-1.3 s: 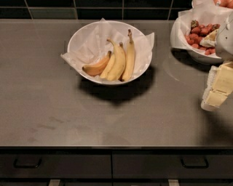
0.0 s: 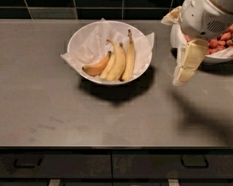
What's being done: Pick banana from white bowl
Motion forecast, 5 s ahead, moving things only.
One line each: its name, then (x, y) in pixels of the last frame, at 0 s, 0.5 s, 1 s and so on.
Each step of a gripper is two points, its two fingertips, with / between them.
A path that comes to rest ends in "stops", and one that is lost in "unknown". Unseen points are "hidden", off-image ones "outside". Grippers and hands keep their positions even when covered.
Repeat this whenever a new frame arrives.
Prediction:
robot gripper: (162, 22)/(177, 84) (157, 21)/(173, 81) (145, 20)/(164, 77) (130, 19)/(154, 73) (120, 20)/(147, 71) (114, 24)/(141, 68) (113, 28)/(135, 64) (103, 22)/(131, 61) (96, 23)/(127, 62) (93, 30)/(125, 68) (92, 36)/(123, 72)

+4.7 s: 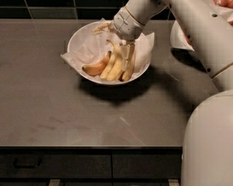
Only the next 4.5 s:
curved yellow banana: (118, 62) (117, 62) (116, 62) (113, 63) (111, 62) (111, 59) (116, 51) (120, 45) (124, 42) (129, 44)
robot gripper: (92, 32)/(124, 70) (92, 39)/(122, 73) (92, 45)/(121, 76) (99, 58)/(116, 77) (101, 64)/(112, 76) (102, 61)/(112, 72) (108, 50)/(116, 63) (114, 41)/(119, 56) (118, 37)/(120, 55) (124, 39)/(123, 59)

